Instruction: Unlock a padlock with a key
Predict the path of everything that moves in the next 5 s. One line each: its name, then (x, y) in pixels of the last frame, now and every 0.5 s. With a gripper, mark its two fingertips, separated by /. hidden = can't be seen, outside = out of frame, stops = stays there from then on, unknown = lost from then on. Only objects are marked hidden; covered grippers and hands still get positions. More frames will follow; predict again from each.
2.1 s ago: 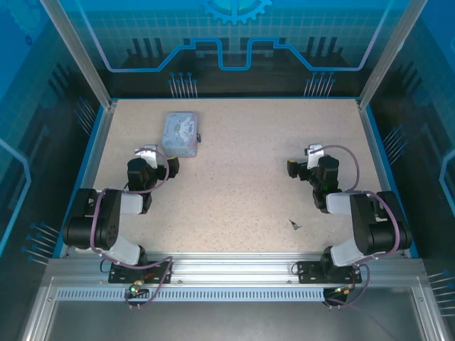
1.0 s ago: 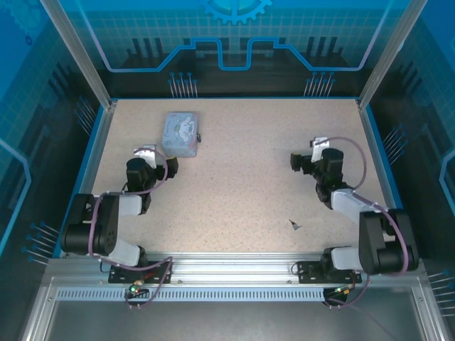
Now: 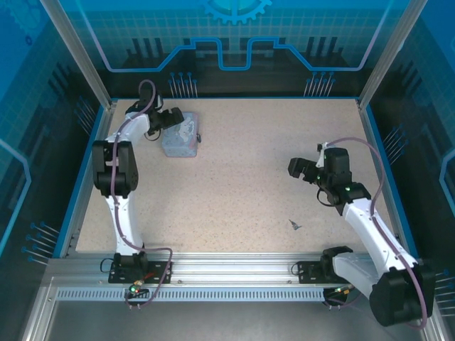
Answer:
light blue cartoon tin box: (181, 134) (191, 136) (215, 150) (240, 163) (265, 176) (256, 179) (248, 180) (246, 180) (246, 179) stops
small metal padlock: (199, 138) (208, 141) (230, 157) (253, 174) (275, 191) (262, 195) (250, 199) (246, 199) (248, 199) (246, 197) (244, 196)
robot's left gripper: (156, 125)/(177, 118) (179, 123)/(196, 114) (242, 140)/(257, 135) (222, 135)/(237, 128) (211, 172)/(229, 162) (210, 177)/(227, 166) (211, 168)/(228, 157) (211, 167)/(228, 156) (217, 166)/(233, 155) (220, 161)/(236, 149) (206, 166)/(222, 154)
robot's right gripper: (296, 161)/(319, 168) (294, 168)/(317, 175) (288, 168)/(310, 175) (282, 154)/(304, 162) (275, 151)/(297, 159) (254, 171)/(275, 176) (245, 174)/(266, 180) (259, 166)/(281, 173) (248, 179)/(270, 185) (247, 180)/(270, 185) (270, 184)/(293, 191)

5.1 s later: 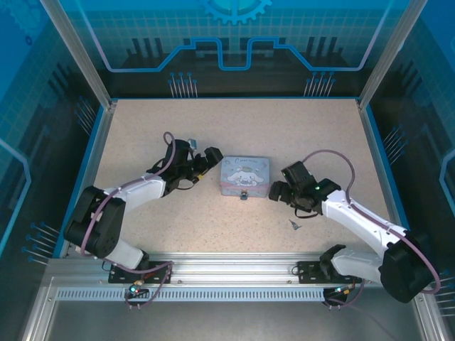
robot's left gripper: (205, 167)/(221, 155) (206, 171)/(221, 159) (209, 170)/(223, 158) (210, 169)/(224, 156) (213, 169)/(227, 156) (216, 168)/(229, 156) (217, 168)/(230, 156) stops
robot's right gripper: (276, 191)/(298, 199) (290, 211)/(302, 216) (286, 215)/(299, 220) (278, 218)/(291, 221) (274, 216)/(292, 220) (283, 218)/(299, 224) (285, 220)/(299, 224) (284, 225)/(294, 227) (287, 224)/(290, 225) (282, 220)/(283, 220) (269, 201)/(269, 201)

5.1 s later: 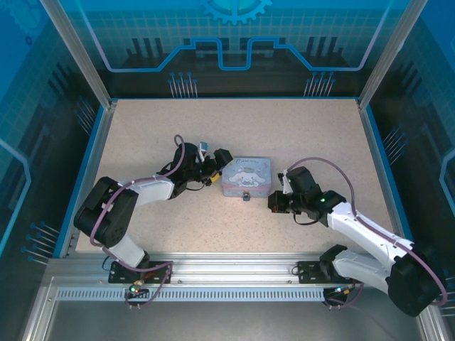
small silver keys on a ring: hidden (257, 212) (248, 183) (246, 173) (243, 165) (237, 152) (237, 151) (237, 152) (238, 154) (240, 155) (243, 151)
robot's left gripper: (220, 169)/(233, 157) (221, 168)/(234, 157) (231, 161)/(240, 154) (238, 160)/(245, 153) (231, 164)/(235, 151) (241, 157)/(237, 142) (243, 151)/(239, 138) (243, 148)/(240, 139) (243, 147)/(240, 140) (241, 145)/(240, 142) (239, 141)/(239, 141)
robot's right gripper: (269, 200)/(269, 200) (259, 206)/(259, 206) (247, 177)/(247, 177) (246, 167)/(246, 167) (250, 158)/(250, 158) (239, 147)/(239, 147) (239, 144)/(239, 144) (240, 147)/(240, 147) (241, 149)/(241, 149) (244, 149)/(244, 149) (263, 148)/(273, 152)

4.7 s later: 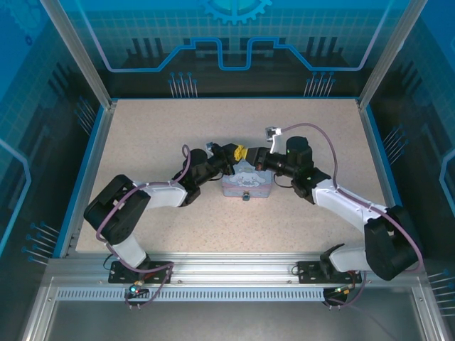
small silver keys on a ring: (241, 155) (244, 148) (244, 151) (241, 152) (244, 146) stops
robot's left gripper: (241, 144)/(241, 144) (245, 137)/(246, 137) (243, 137)/(243, 137) (242, 143)/(242, 143) (243, 133)/(243, 133) (244, 132)/(244, 132) (236, 137)/(247, 130) (214, 121)/(226, 111) (222, 143)/(232, 126) (235, 146)/(243, 131) (238, 150)/(245, 141)
robot's right gripper: (244, 149)/(245, 149) (264, 152)/(274, 157) (261, 155)/(269, 160) (254, 148)/(258, 151) (245, 145)/(248, 148) (244, 145)/(245, 146) (246, 146)/(246, 146) (251, 145)/(251, 145) stops

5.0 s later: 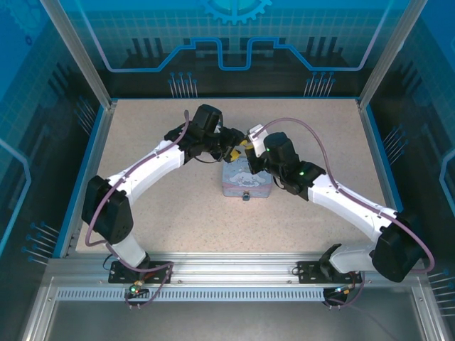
small silver keys on a ring: (246, 146) (245, 146) (244, 149) (246, 144) (249, 139) (249, 135) (249, 135) (249, 135) (249, 135) (249, 134) (253, 138)
robot's left gripper: (238, 150)/(245, 141) (241, 148)/(245, 143) (244, 145)/(244, 145) (238, 143)/(238, 143) (246, 130)/(246, 130) (245, 123)/(245, 123) (245, 123)/(245, 123) (245, 123)/(246, 123) (245, 123)/(246, 123) (245, 123)/(245, 123) (241, 123)/(242, 121)
robot's right gripper: (250, 146)/(250, 146) (249, 147)/(249, 147) (246, 151)/(257, 146) (269, 141)/(283, 144) (266, 135)/(269, 144) (258, 125)/(259, 131) (254, 127)/(254, 130) (250, 128)/(250, 131) (249, 129)/(250, 131) (250, 131)/(250, 132) (257, 136)/(257, 136)

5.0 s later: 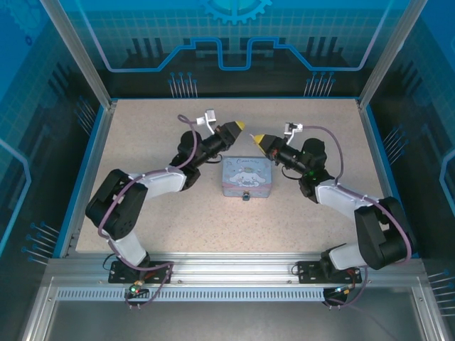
light blue cartoon tin box: (247, 177) (247, 177) (245, 175) (243, 174) (240, 172) (240, 170) (243, 167) (245, 164) stops
small metal padlock: (246, 196) (246, 196) (245, 195) (244, 193) (243, 191) (242, 189) (244, 186) (247, 182) stops
small silver keys on a ring: (253, 138) (264, 151) (261, 161) (258, 171) (256, 178) (255, 177) (255, 176) (255, 175) (257, 172) (259, 169) (262, 166)
robot's left gripper: (240, 122)/(242, 120) (222, 134)/(230, 131) (226, 196)/(238, 198) (232, 200)/(248, 203) (235, 193)/(253, 198) (227, 192)/(247, 199) (240, 184)/(261, 192) (243, 180)/(262, 184) (248, 179)/(264, 180) (249, 180)/(257, 180) (250, 180)/(258, 179)
robot's right gripper: (257, 136)/(257, 136) (268, 149)/(268, 149) (266, 171)/(266, 171) (262, 182)/(262, 182) (258, 174)/(258, 174) (257, 172)/(257, 173) (258, 173)/(258, 173) (258, 173)/(258, 173) (259, 169)/(259, 169) (261, 168)/(261, 168) (266, 162)/(266, 162)

